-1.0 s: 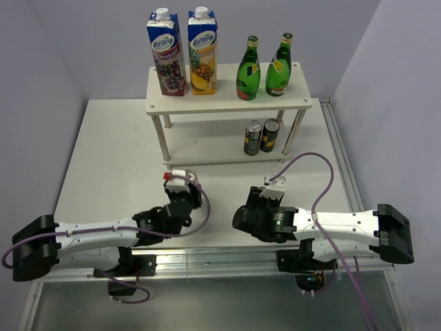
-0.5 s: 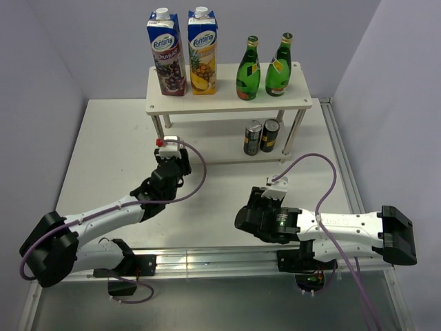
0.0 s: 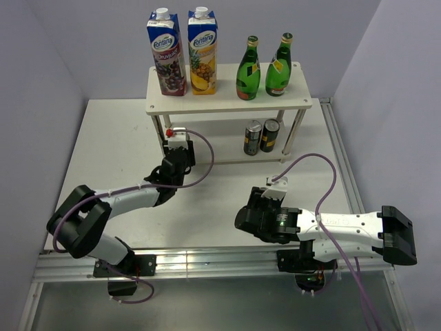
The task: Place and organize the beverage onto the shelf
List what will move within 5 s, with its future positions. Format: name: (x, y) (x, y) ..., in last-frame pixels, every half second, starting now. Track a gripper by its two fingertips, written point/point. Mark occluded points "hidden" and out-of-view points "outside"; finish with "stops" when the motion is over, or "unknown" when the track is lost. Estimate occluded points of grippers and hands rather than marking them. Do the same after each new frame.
robot's left gripper: (178, 147)/(190, 147) (178, 141)/(190, 141) (171, 144)/(194, 141) (169, 163)/(194, 160) (130, 169)/(154, 159) (129, 174)/(154, 164) (126, 174)/(150, 163) (127, 175)/(151, 164) (128, 175)/(152, 164) (129, 175)/(154, 165) (151, 169)/(177, 164)
robot's right gripper: (252, 195)/(267, 197) (252, 195)/(267, 197) (252, 195)/(266, 197) (233, 187)/(248, 187) (206, 160)/(221, 160) (199, 139)/(213, 140) (195, 137)/(209, 137) (195, 135)/(209, 135) (194, 138)/(215, 139) (193, 152)/(216, 152) (204, 185)/(230, 179)

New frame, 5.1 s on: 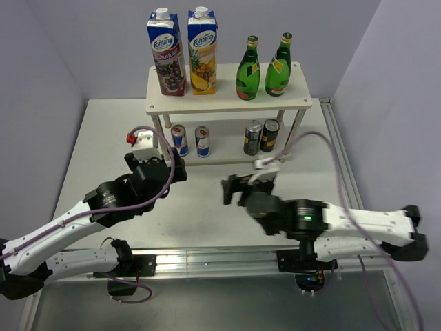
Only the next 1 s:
robot's left gripper: (156, 163)/(182, 160) (125, 148)/(154, 147) (112, 145)/(140, 140)
robot's right gripper: (223, 180)/(250, 175) (291, 161)/(314, 162) (292, 161)/(316, 163)

